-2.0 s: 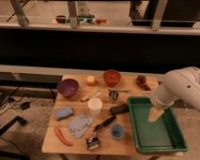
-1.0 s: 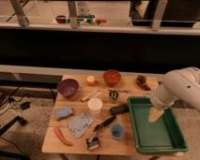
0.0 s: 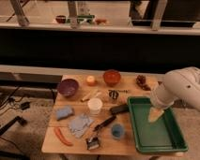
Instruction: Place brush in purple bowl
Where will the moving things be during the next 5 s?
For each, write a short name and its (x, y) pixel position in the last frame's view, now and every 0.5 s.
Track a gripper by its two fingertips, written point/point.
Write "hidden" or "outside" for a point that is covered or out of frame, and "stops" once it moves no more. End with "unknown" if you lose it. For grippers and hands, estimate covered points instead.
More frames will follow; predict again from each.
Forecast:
robot's right gripper: (150, 119)/(144, 95) (149, 120)/(141, 96) (133, 124)/(121, 100) (117, 133)/(103, 109) (110, 139)/(95, 115) (107, 139)/(92, 115) (105, 142)/(92, 118) (99, 137)/(86, 115) (99, 136)/(88, 113) (101, 134)/(92, 113) (103, 134)/(94, 114)

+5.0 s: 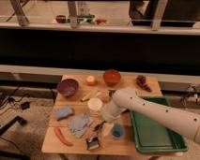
black-handled brush: (99, 132) (99, 132) (99, 132) (99, 132) (99, 133) (98, 133) (96, 134) (95, 132) (89, 129) (83, 126) (77, 123)
blue plastic cup: (117, 131) (117, 131) (118, 132) (119, 133) (122, 135) (126, 137) (125, 135) stops
robot's right gripper: (103, 134)/(94, 114) (103, 133)/(94, 114) (105, 134)/(96, 114) (107, 135)/(98, 115) (105, 135)/(97, 117) (102, 131)/(98, 124) (100, 129)/(98, 124) (99, 126)/(96, 121) (97, 125)/(94, 120) (93, 122)/(89, 117) (80, 117)/(76, 111)

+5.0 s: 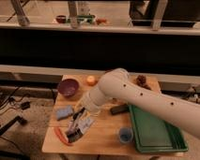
black-handled brush: (77, 123) (76, 105) (76, 97) (75, 96) (73, 94) (70, 94) (71, 92) stops
robot's right gripper: (80, 117)/(76, 111) (77, 99)/(73, 94) (79, 90)/(75, 85) (79, 90)/(74, 85) (75, 88)/(71, 83) (72, 88)/(67, 84) (72, 86)/(67, 82) stops

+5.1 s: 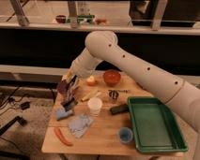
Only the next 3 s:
black-handled brush: (71, 92) (71, 92) (71, 92) (70, 83) (70, 79) (70, 77) (71, 77)
robot's right gripper: (72, 86)/(67, 82) (72, 86)/(67, 82) (72, 86)/(67, 82) (72, 78)/(67, 74) (71, 72)/(67, 68) stops

